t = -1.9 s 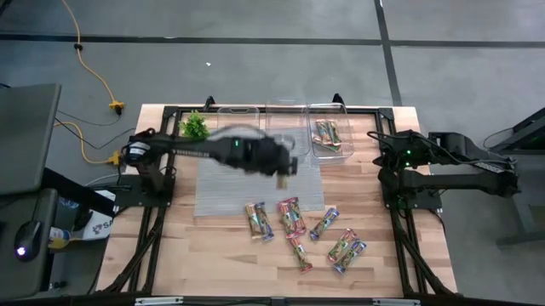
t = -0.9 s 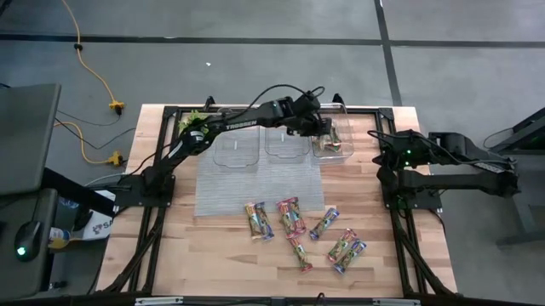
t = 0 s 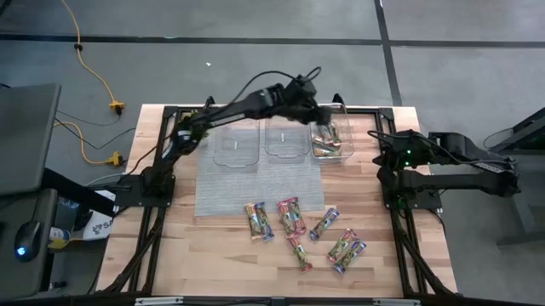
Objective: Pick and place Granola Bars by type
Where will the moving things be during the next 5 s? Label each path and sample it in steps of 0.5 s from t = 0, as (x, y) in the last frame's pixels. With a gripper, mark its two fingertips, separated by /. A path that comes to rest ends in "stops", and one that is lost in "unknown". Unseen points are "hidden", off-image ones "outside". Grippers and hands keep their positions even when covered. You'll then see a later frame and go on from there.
orange-ended granola bar: (253, 220) (253, 220) (253, 220) (253, 220) (253, 220) (253, 220) (253, 220) (265, 201) (283, 170) (307, 118) (328, 122)
robot's left gripper: (322, 119)/(331, 119) (261, 147)/(273, 149) (260, 209)/(272, 208) (252, 226)/(263, 222) (248, 223)/(258, 219) (251, 222)/(261, 218) (249, 221)/(259, 217) (252, 218)/(257, 217) (272, 175)/(277, 174) (305, 112)/(309, 111) (330, 121)/(334, 120)

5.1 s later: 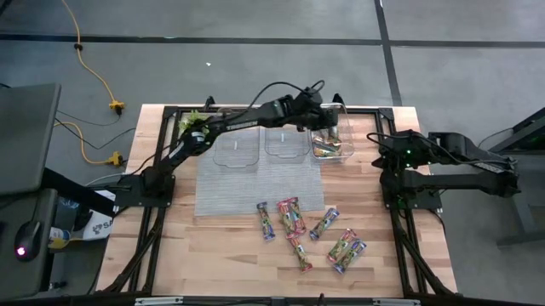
orange-ended granola bar: (332, 126) (329, 132) (327, 138) stops
robot's left gripper: (331, 123)/(335, 122) (326, 126)/(331, 126) (331, 118)/(342, 117) (272, 101)/(287, 106) (228, 126)/(244, 131) (226, 164)/(238, 166) (233, 191)/(241, 193) (231, 201)/(238, 206) stops
robot's right gripper: (371, 165)/(371, 165) (371, 165)/(371, 165) (371, 165)/(371, 165) (371, 165)/(371, 165) (369, 168)/(369, 168) (367, 169)/(367, 169) (348, 166)/(348, 166) (316, 179)/(316, 179) (310, 203)/(310, 203) (296, 213)/(301, 208) (294, 220)/(301, 213)

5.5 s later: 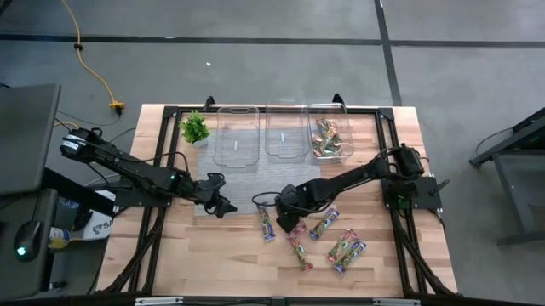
red-ended granola bar: (296, 215) (297, 214) (296, 209) (294, 188) (292, 157) (289, 134) (285, 140) stops
robot's right gripper: (289, 218)/(297, 210) (292, 218)/(299, 211) (293, 214)/(297, 211) (286, 182)/(288, 180) (289, 130)/(291, 129) (287, 133)/(290, 131) (278, 145)/(282, 141) (285, 189)/(289, 183) (288, 209)/(294, 203) (282, 219)/(288, 214) (283, 220)/(291, 211)

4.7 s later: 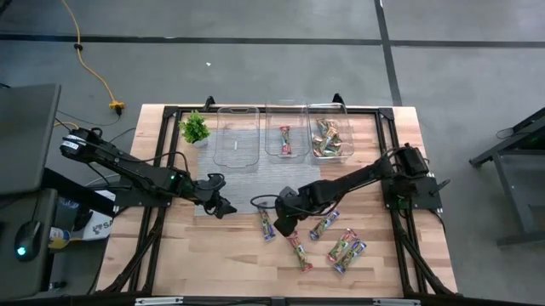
red-ended granola bar: (286, 218) (286, 218) (285, 219) (282, 219) (281, 219) (281, 219) (277, 216) (280, 167) (288, 132) stops
robot's right gripper: (285, 221)/(291, 214) (283, 221)/(291, 213) (281, 224)/(289, 216) (275, 224)/(283, 217) (276, 226)/(283, 219) (278, 225)/(283, 221) (274, 221)/(277, 218) (269, 173)/(271, 171) (285, 126)/(288, 124) (286, 133)/(288, 131) (286, 134)/(289, 131)

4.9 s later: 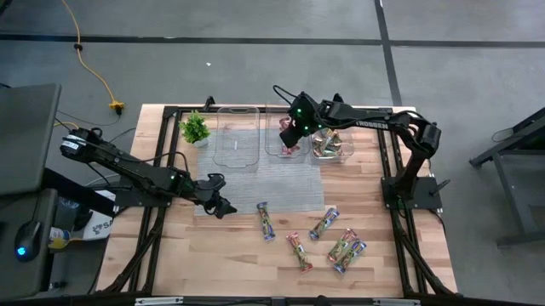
red-ended granola bar: (342, 245) (342, 245) (342, 245) (342, 245) (342, 245) hidden (342, 245) (342, 245) (342, 244) (333, 222) (312, 172)
robot's right gripper: (286, 134)/(288, 132) (280, 133)/(286, 128) (293, 172)/(292, 162) (330, 214)/(329, 201) (344, 243)/(339, 231) (345, 250)/(342, 238) (350, 253)/(345, 242) (344, 251)/(339, 241) (343, 248)/(338, 239) (339, 245)/(337, 240) (296, 216)/(295, 210)

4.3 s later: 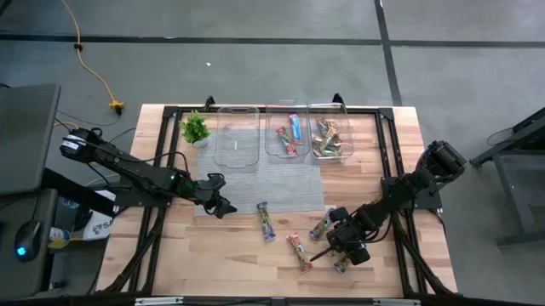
red-ended granola bar: (341, 242) (321, 192) (300, 142) (288, 128) (284, 137) (279, 142) stops
robot's right gripper: (341, 246)/(338, 239) (320, 241)/(318, 235) (280, 156)/(282, 151) (282, 121)/(286, 118) (284, 137)/(287, 134) (281, 141)/(286, 135) (285, 166)/(285, 160) (304, 220)/(309, 211) (303, 241)/(310, 233) (294, 249)/(301, 240) (294, 257)/(304, 248)

